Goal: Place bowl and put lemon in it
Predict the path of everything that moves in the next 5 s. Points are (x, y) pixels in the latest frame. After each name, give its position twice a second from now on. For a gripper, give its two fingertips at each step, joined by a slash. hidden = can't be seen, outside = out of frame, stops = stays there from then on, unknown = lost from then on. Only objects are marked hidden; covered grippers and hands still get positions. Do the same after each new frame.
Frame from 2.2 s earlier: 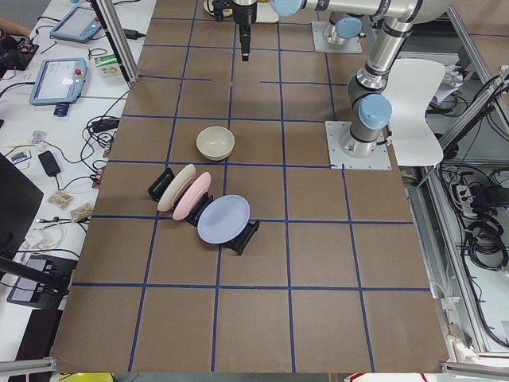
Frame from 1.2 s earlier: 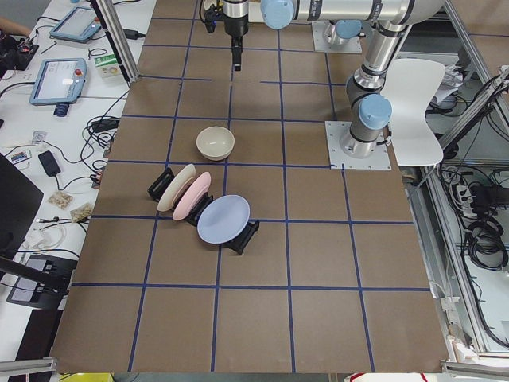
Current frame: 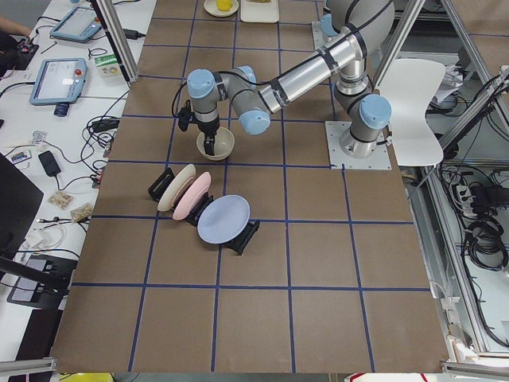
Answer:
cream bowl: (216, 143) (216, 143) (216, 143) (216, 141) (216, 132) (217, 123) (219, 101) (223, 80) (227, 71) stops
right gripper: (209, 154)/(210, 147) (211, 157)/(211, 150) (213, 160)/(213, 153) (214, 159)/(214, 153) (214, 151)/(214, 145) (215, 142)/(215, 137) (220, 118)/(219, 113) (227, 94)/(226, 90) (233, 84)/(231, 80) (230, 84)/(229, 80) (226, 81)/(226, 76)

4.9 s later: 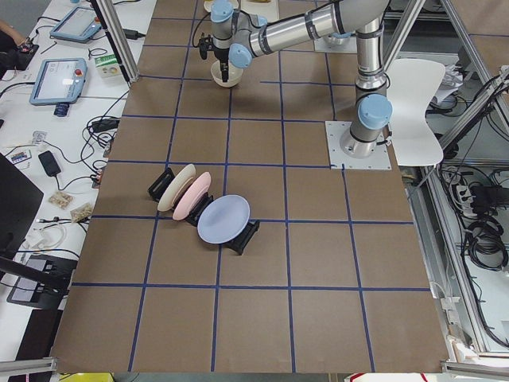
yellow lemon: hidden hidden hidden (219, 50) (222, 58) (224, 66) (225, 70) (225, 73) stops
right gripper: (225, 82)/(225, 77) (230, 77)/(230, 72) (235, 71)/(235, 67) (240, 66)/(240, 61) stops
left gripper: outside outside outside (224, 53)/(220, 46) (225, 62)/(223, 55) (227, 70)/(225, 63) (227, 74)/(224, 67) (227, 77)/(225, 69) (226, 76)/(227, 67) (221, 70)/(227, 60) (219, 42)/(223, 34)

